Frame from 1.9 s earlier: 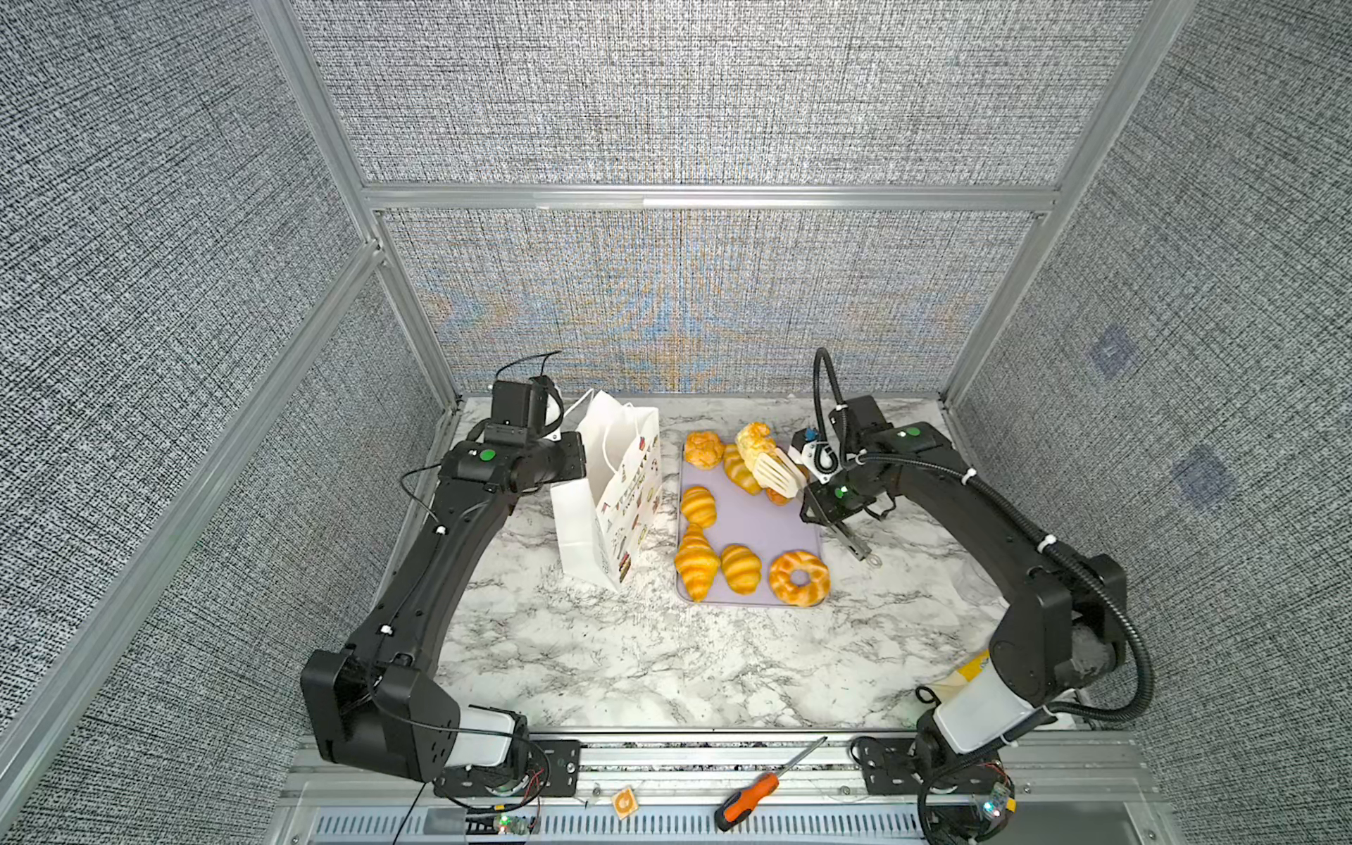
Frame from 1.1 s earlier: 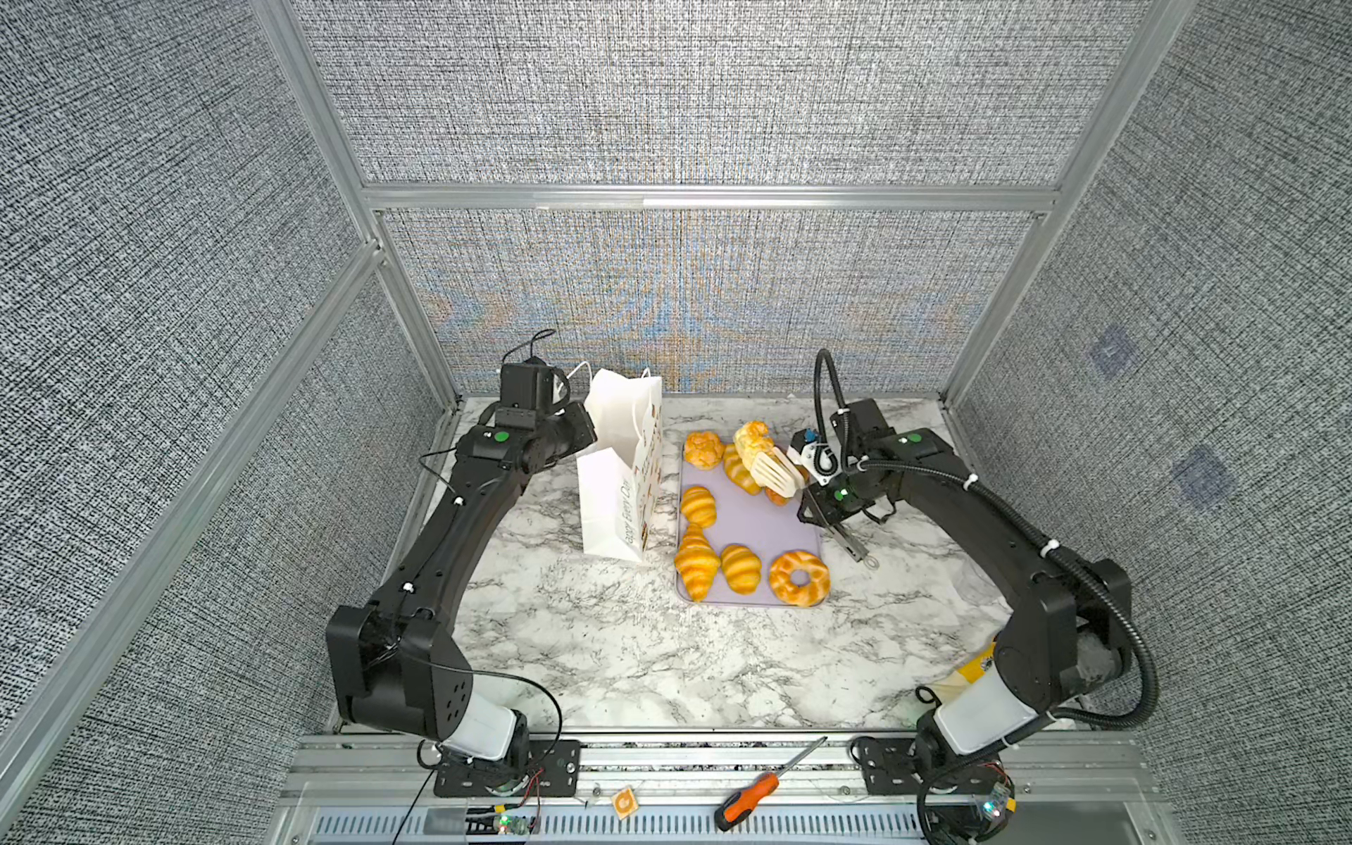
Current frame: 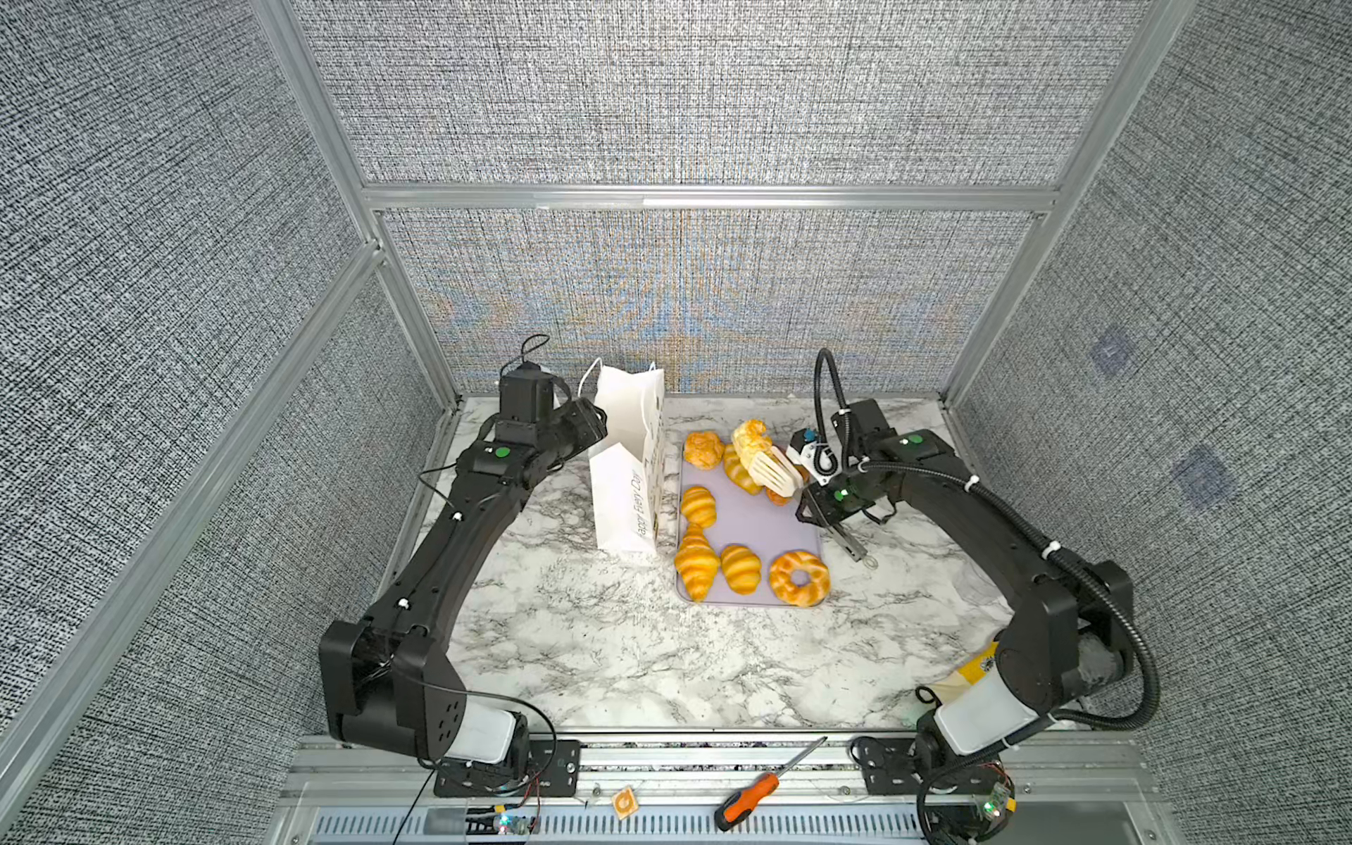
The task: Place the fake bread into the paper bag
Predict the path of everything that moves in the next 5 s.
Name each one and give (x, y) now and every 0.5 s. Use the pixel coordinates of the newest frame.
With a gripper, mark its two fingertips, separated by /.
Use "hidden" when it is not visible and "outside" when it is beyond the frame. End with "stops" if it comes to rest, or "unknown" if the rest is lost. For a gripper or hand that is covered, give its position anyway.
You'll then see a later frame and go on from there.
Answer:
pale yellow pastry: (756, 448) (741, 416) (687, 360) (619, 359) (619, 371) (628, 377) (636, 382) hidden hidden hidden hidden
left gripper: (589, 401)/(606, 416) (577, 403)/(598, 408) (553, 443)/(572, 440) (551, 459)/(572, 453) (547, 463)/(568, 455) (546, 463)/(569, 455) (550, 459)/(575, 450) (553, 453)/(581, 445) (555, 452)/(582, 443) (553, 457)/(580, 448) (552, 463)/(579, 455)
right gripper: (746, 452)/(765, 442) (729, 427)/(750, 414) (673, 376)/(697, 365) (604, 376)/(630, 367) (606, 388)/(633, 377) (614, 394)/(644, 380) (619, 399)/(657, 383) (615, 396)/(661, 379) (632, 402)/(683, 386) (687, 430)/(736, 416) (741, 466)/(789, 453)

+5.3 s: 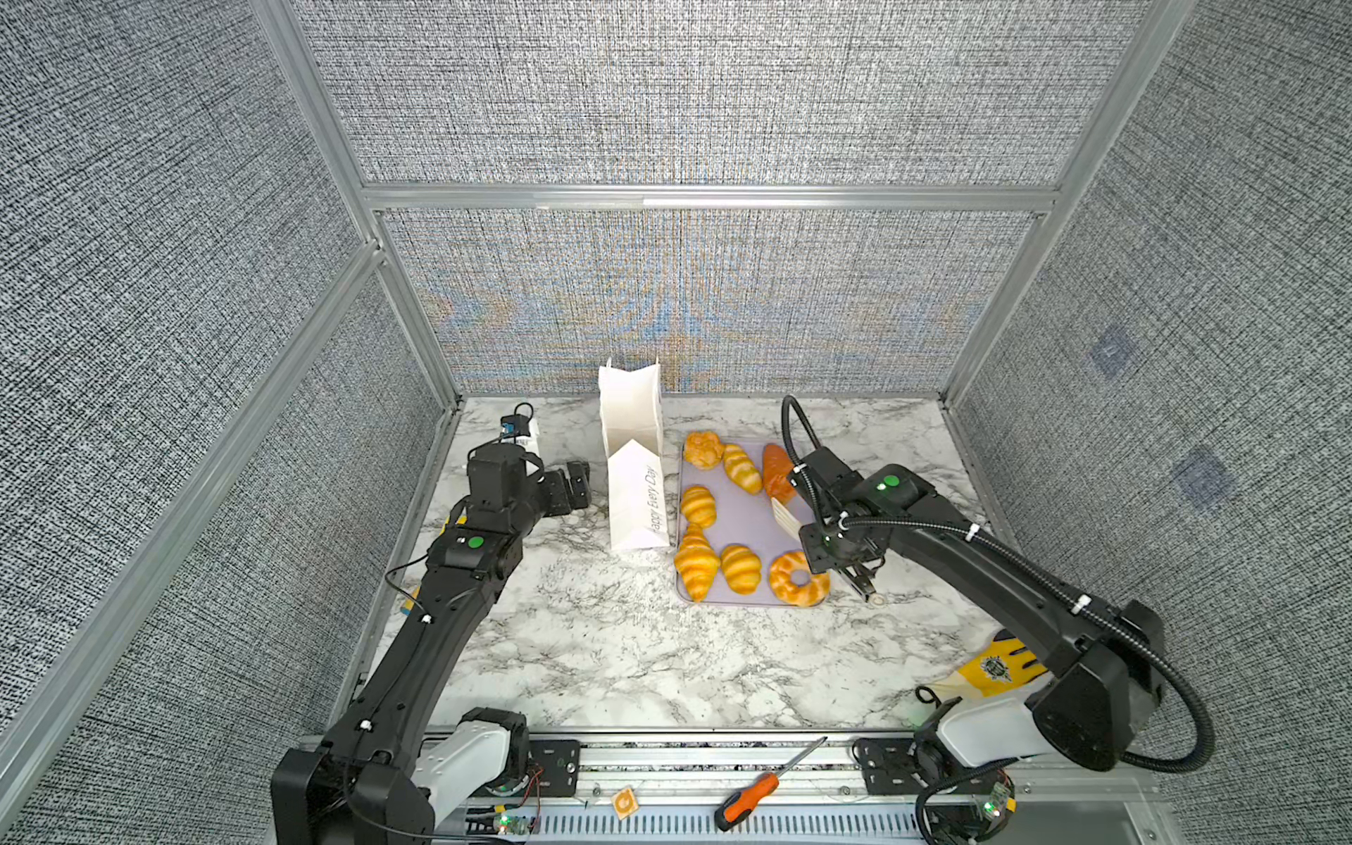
ring-shaped bread: (798, 577) (798, 577) (798, 577) (794, 570) (787, 560) (783, 551) (781, 549) (784, 539) (780, 513) (740, 480) (676, 455)
left gripper: (554, 469)/(581, 463) (554, 474)/(583, 466) (552, 483)/(583, 475) (551, 489)/(582, 480) stops
right gripper: (773, 503)/(820, 488) (788, 537)/(835, 524) (798, 551)/(840, 539) (798, 552)/(834, 539) (793, 546)/(823, 534) (785, 540)/(807, 530) (781, 538)/(800, 529) (785, 530)/(801, 518) (787, 501)/(800, 488) (752, 466)/(764, 452) (689, 441)/(701, 426)

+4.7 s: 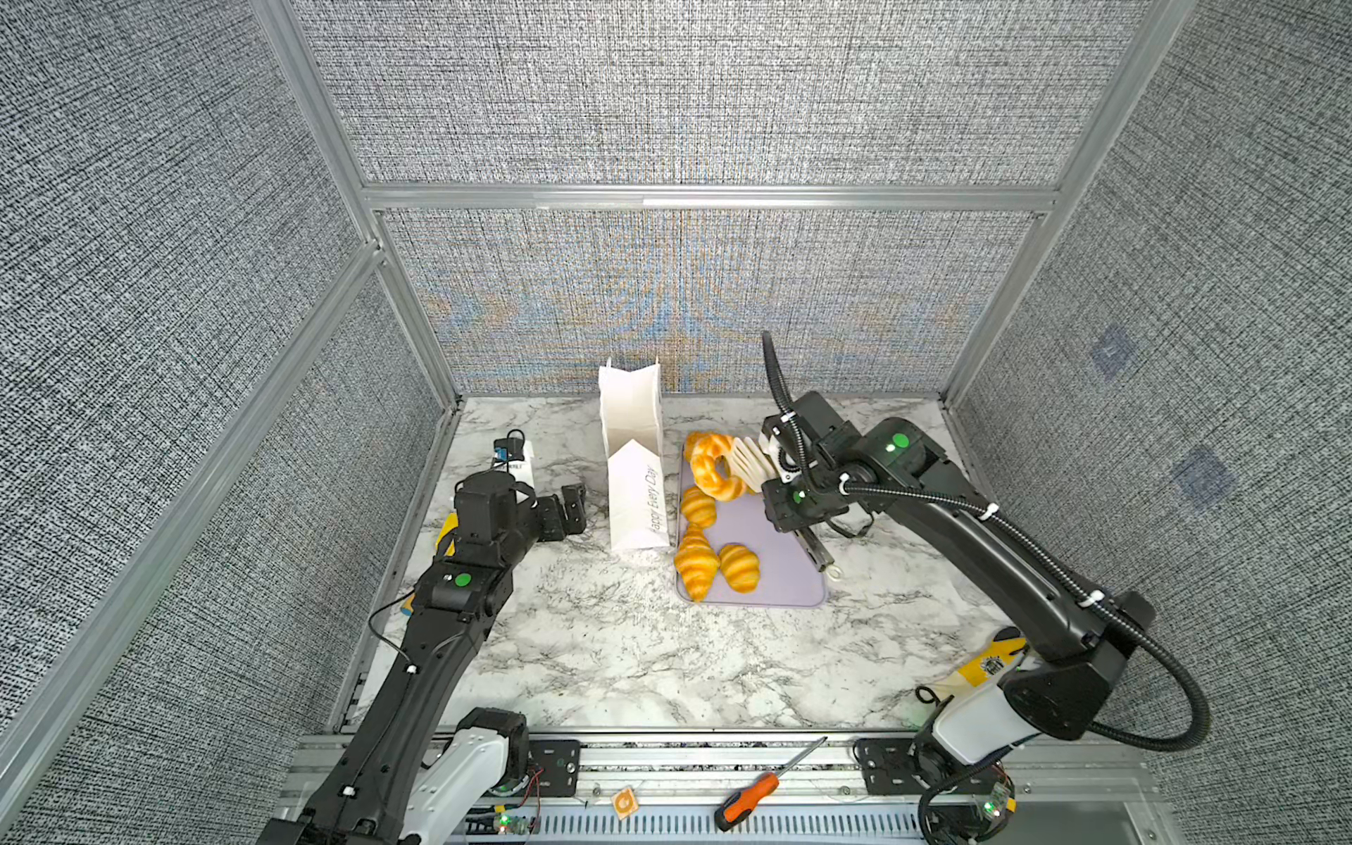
ring-shaped bread: (716, 467) (649, 447) (606, 418) (622, 405) (629, 400) (634, 395) hidden hidden hidden hidden hidden
right gripper: (729, 454)/(741, 439) (662, 432)/(675, 418) (619, 403)/(632, 389) (633, 390)/(646, 375) (639, 384)/(654, 369) (642, 383)/(658, 368) (639, 385)/(662, 368) (636, 387)/(665, 368) (634, 386)/(672, 366) (631, 381)/(674, 364) (669, 403)/(712, 388)

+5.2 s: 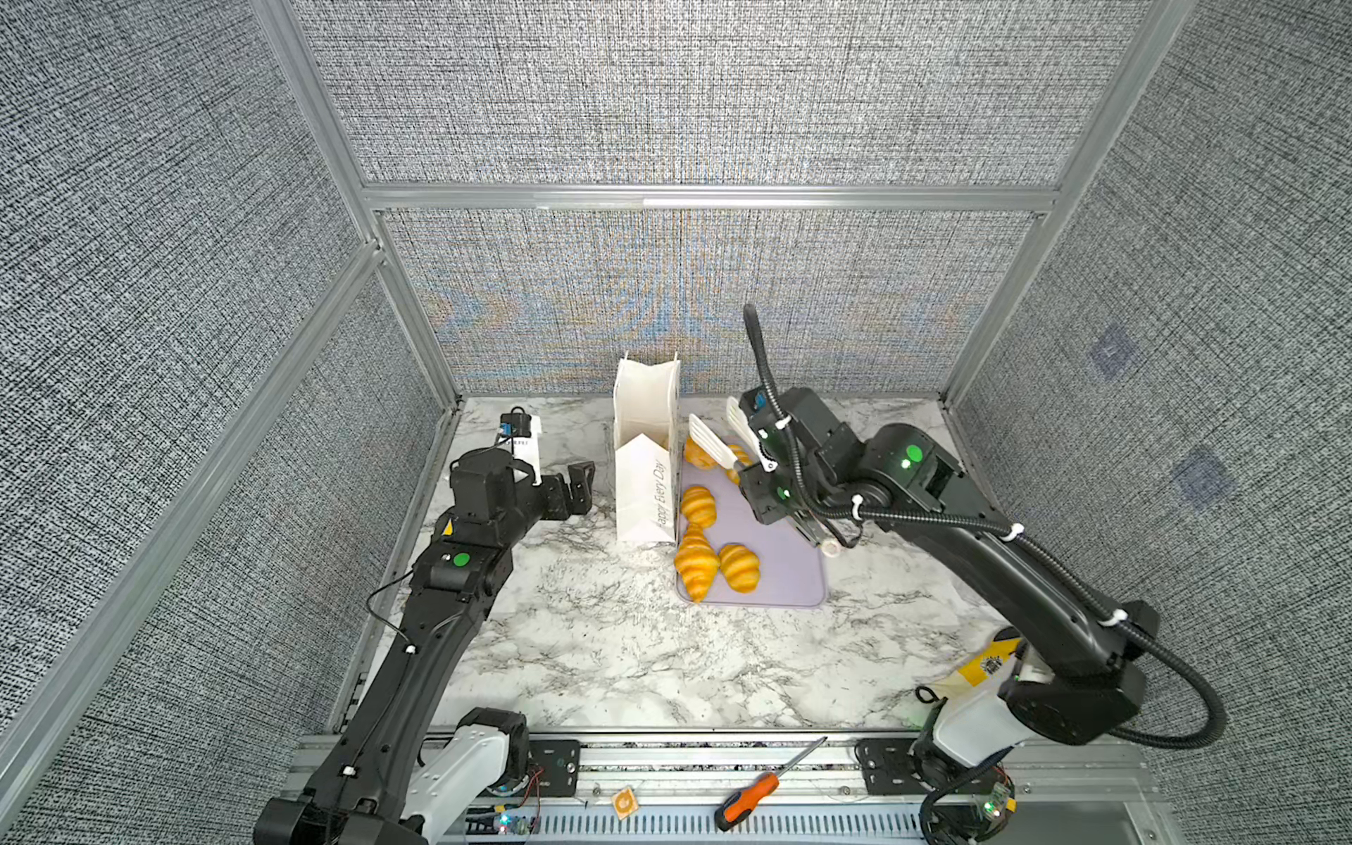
small striped croissant: (739, 568) (739, 568) (739, 568) (739, 567) (740, 561) (742, 557) (744, 554) (744, 551) (744, 547) (746, 537) (736, 515)
right gripper: (691, 416)/(733, 401) (741, 509)/(784, 494) (728, 546)/(769, 533) (721, 557)/(760, 542) (726, 561)/(760, 544) (731, 559)/(762, 542) (730, 555)/(759, 540) (729, 550)/(756, 538) (729, 544)/(755, 534) (729, 531)/(757, 522) (718, 509)/(748, 499)

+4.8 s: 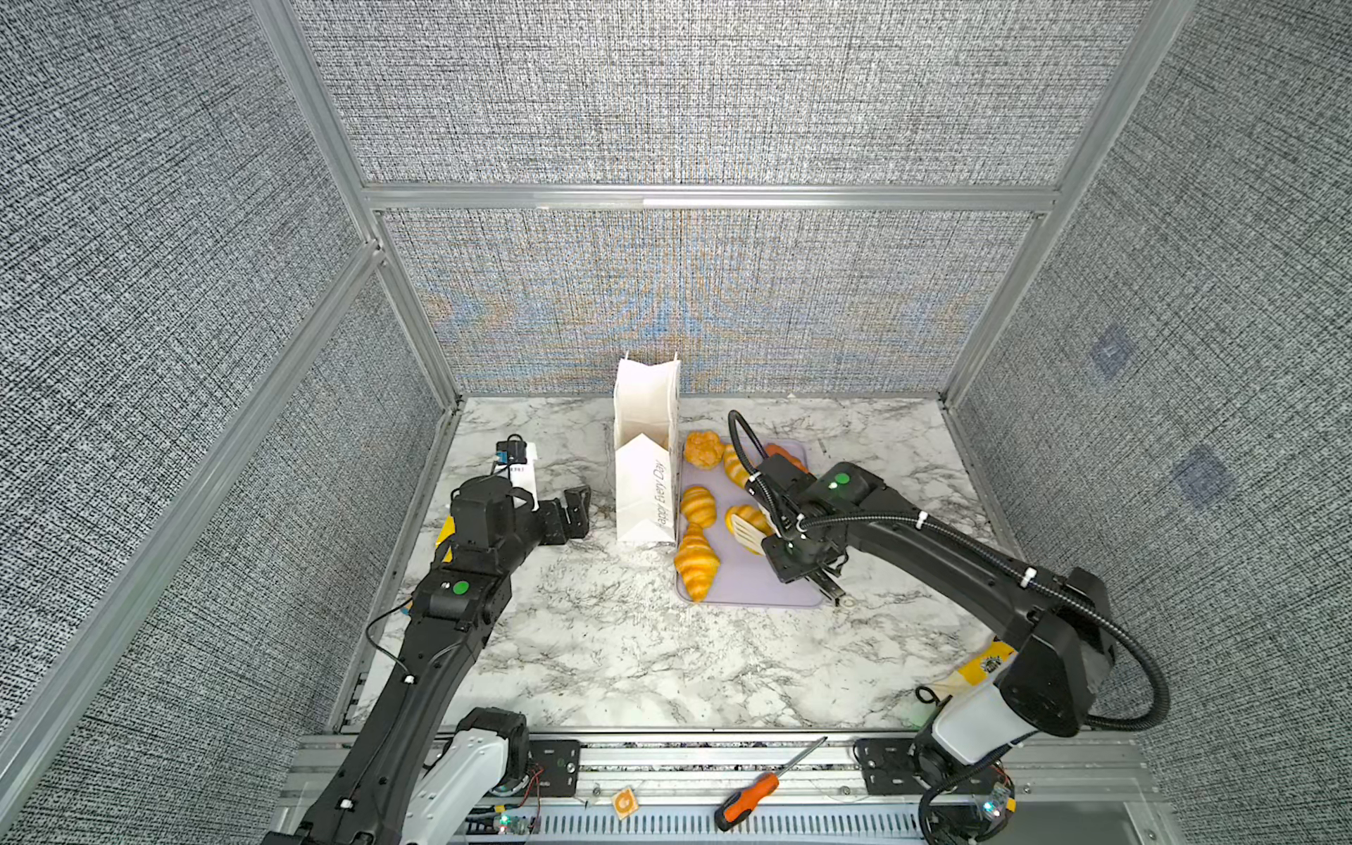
small striped croissant: (748, 526) (717, 498) (688, 471) (661, 445) (640, 416) (643, 408) (646, 401) (649, 393) (654, 398) (662, 430) (659, 444)
right gripper: (729, 520)/(758, 511) (702, 492)/(733, 481) (675, 465)/(707, 453) (647, 440)/(680, 427) (625, 412)/(659, 401) (627, 404)/(664, 394) (630, 396)/(669, 386) (632, 389)/(674, 378) (628, 383)/(678, 374) (627, 382)/(678, 370) (619, 382)/(668, 370)

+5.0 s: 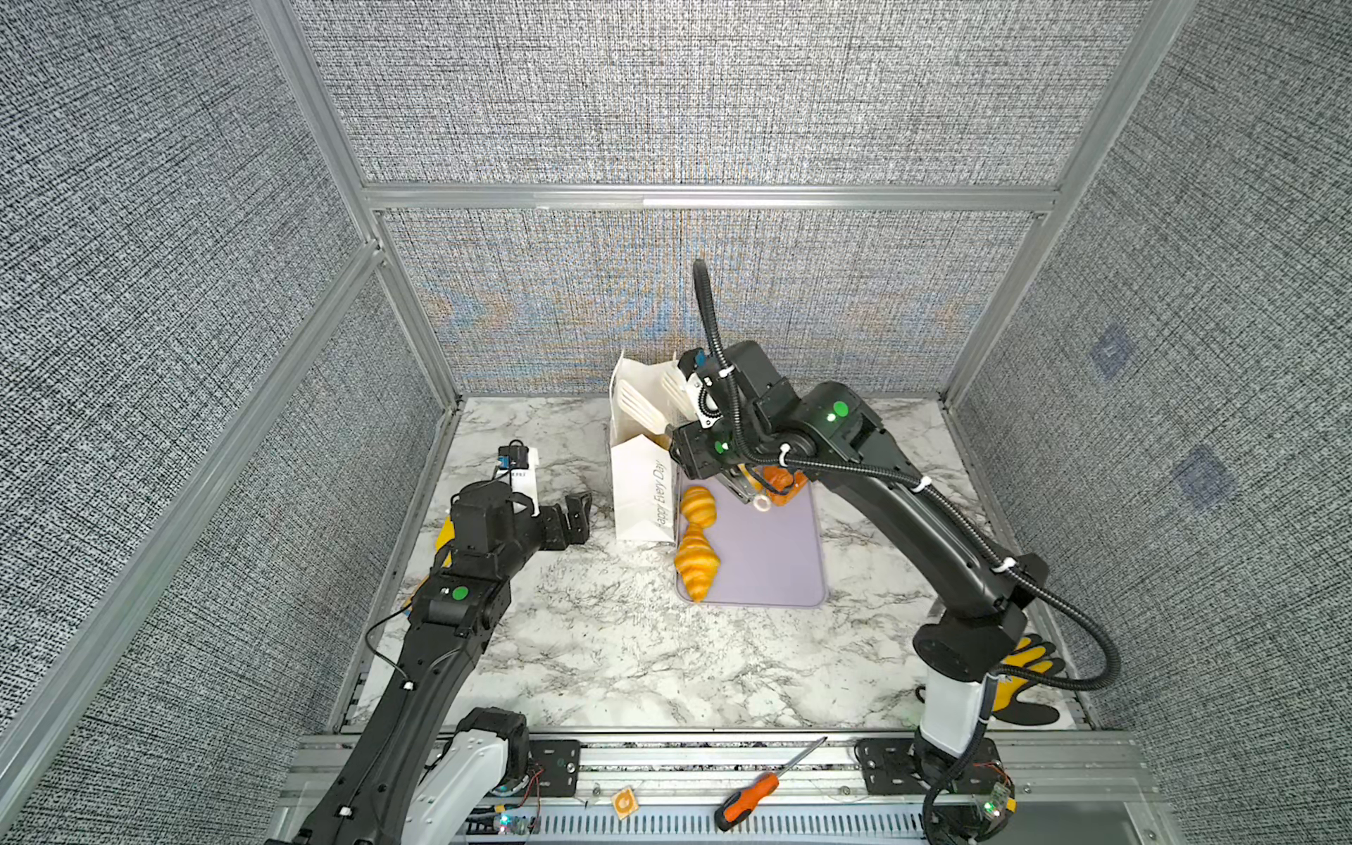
left gripper: (551, 505)/(583, 494) (547, 514)/(580, 502) (547, 525)/(583, 510) (558, 542)/(600, 525) (577, 560)/(621, 543) (584, 562)/(626, 547) (587, 563)/(629, 548) (596, 568)/(638, 554) (616, 580)/(659, 570) (632, 589)/(673, 582) (640, 593)/(679, 588)
right gripper: (619, 382)/(668, 370) (664, 425)/(712, 411) (700, 469)/(749, 455) (706, 513)/(753, 500) (687, 546)/(730, 532) (679, 561)/(719, 546) (693, 567)/(728, 551) (701, 567)/(732, 550) (697, 563)/(725, 547) (692, 562)/(719, 544) (690, 558)/(716, 540)

